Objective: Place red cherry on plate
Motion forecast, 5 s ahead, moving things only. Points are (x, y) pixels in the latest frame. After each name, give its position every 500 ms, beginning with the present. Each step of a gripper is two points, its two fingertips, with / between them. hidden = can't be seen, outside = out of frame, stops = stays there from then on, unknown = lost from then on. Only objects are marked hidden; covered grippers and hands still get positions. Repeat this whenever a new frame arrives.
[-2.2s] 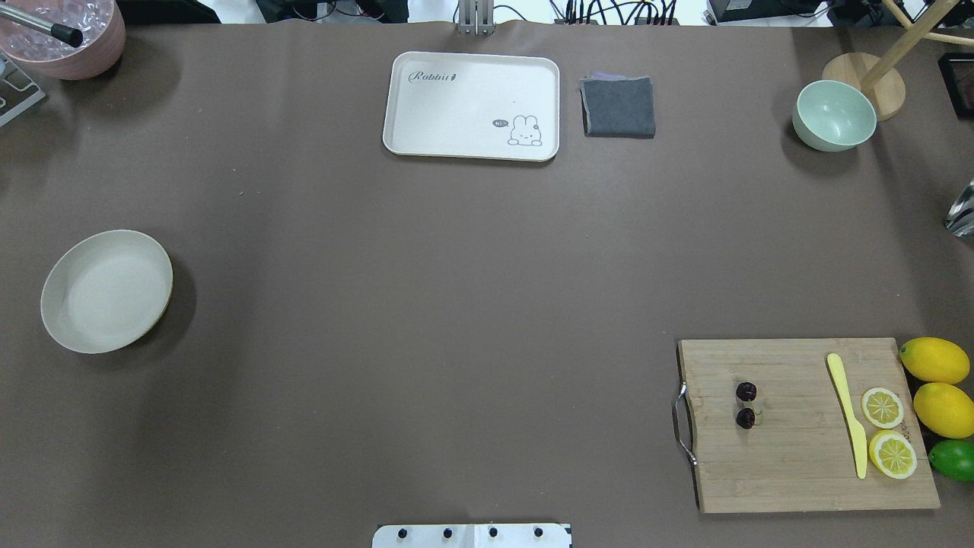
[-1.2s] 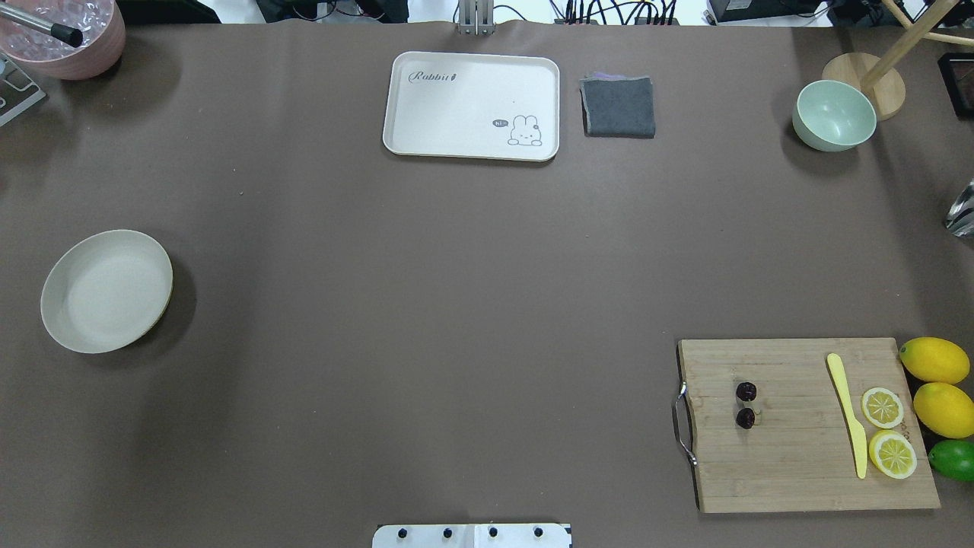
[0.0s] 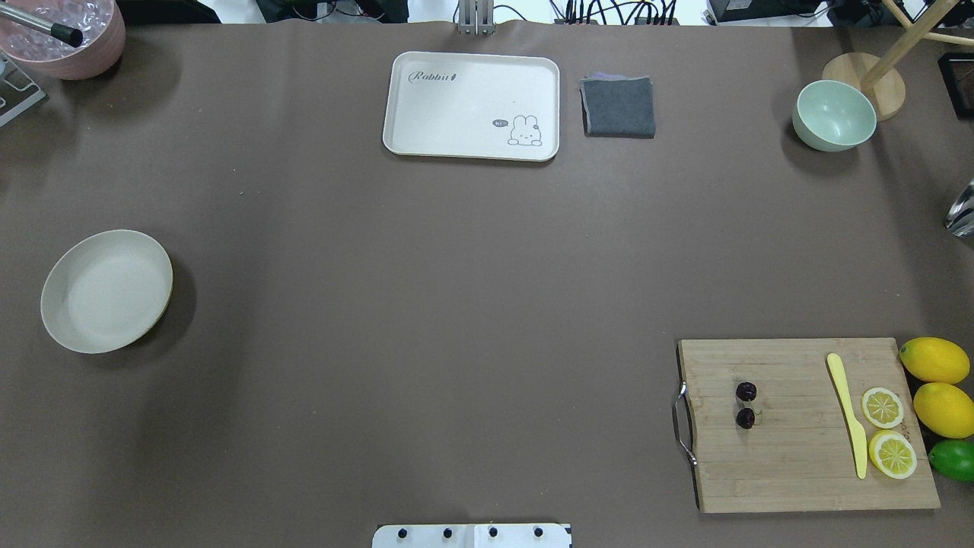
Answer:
round cream plate: (107, 291) (107, 291) (107, 291) (107, 291) (107, 291) (107, 291) (107, 291) (109, 292) (104, 280) (132, 235) (244, 167)
robot's left gripper: outside outside outside outside outside outside (13, 262)/(58, 271) (55, 283)/(86, 292) (57, 285)/(59, 285) (61, 235)/(63, 235) (192, 172)/(194, 171)

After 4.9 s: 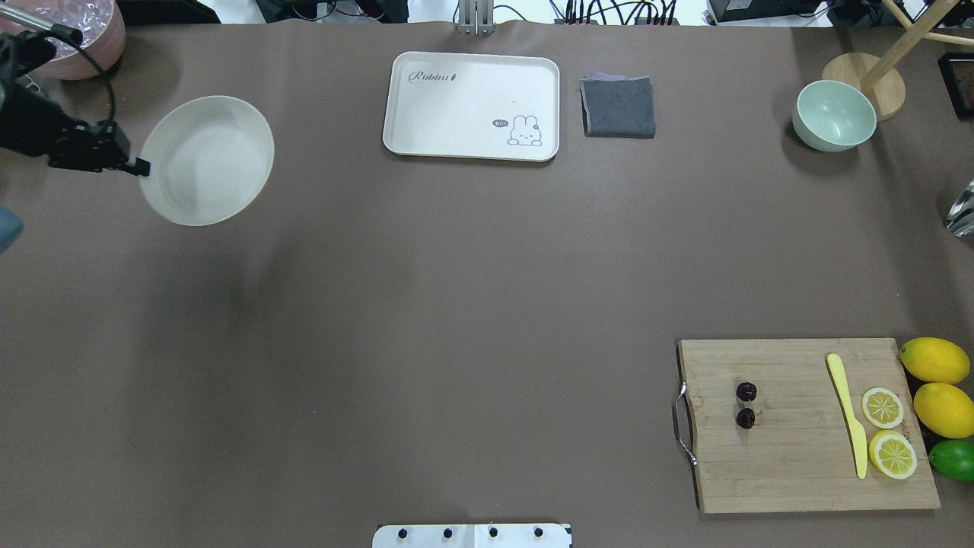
round cream plate: (205, 160) (373, 199) (443, 262) (465, 286) stops
pair of dark red cherries: (746, 405) (746, 405) (746, 405) (746, 405) (746, 405) (746, 405) (746, 405) (746, 405) (746, 405) (745, 400) (741, 385)
robot's left gripper: (153, 173)/(155, 172) (323, 220)/(324, 219) (395, 285)/(397, 285) (406, 304)/(409, 303) (355, 255)/(403, 240) (286, 194)/(340, 189) (236, 162)/(293, 160) (232, 158)/(288, 157) stops
robot's right gripper: outside outside outside outside outside (833, 240)/(896, 252) (751, 332)/(810, 343) (720, 394)/(779, 404) (722, 410)/(774, 418) (746, 421)/(752, 422) (748, 403)/(749, 403)

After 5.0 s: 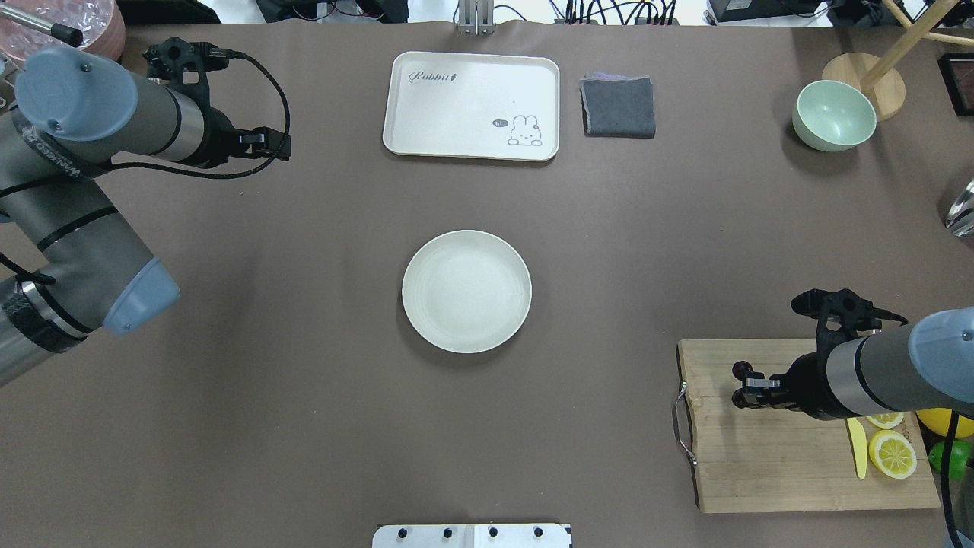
pair of dark red cherries: (741, 384) (657, 348) (573, 312) (495, 281) (464, 292) stops
robot's left gripper: (227, 153)/(284, 153) (160, 118)/(218, 127) (91, 106)/(151, 118) (71, 101)/(133, 113) (65, 107)/(127, 119) (51, 122)/(113, 133) outside/(35, 135) outside outside outside outside
robot's right gripper: (745, 400)/(747, 400) (658, 328)/(660, 328) (547, 271)/(548, 271) (492, 293)/(494, 294) (466, 300)/(467, 301) (448, 283)/(491, 289) (561, 221)/(620, 224) (772, 180)/(829, 175) outside outside outside

